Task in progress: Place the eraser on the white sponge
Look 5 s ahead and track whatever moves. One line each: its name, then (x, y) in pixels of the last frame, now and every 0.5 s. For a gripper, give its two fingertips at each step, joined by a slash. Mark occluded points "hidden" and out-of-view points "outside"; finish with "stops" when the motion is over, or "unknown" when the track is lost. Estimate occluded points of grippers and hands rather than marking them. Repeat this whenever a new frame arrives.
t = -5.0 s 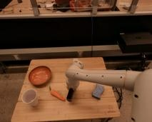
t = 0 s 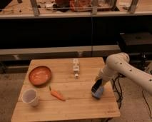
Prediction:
robot's right gripper: (98, 84)/(97, 83) (98, 85)/(97, 84) (97, 85)/(96, 85) (97, 86)/(96, 85) stops

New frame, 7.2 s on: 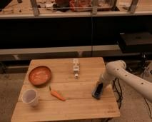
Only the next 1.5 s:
robot's right gripper: (101, 89)/(96, 86) (105, 91)/(92, 83) stops

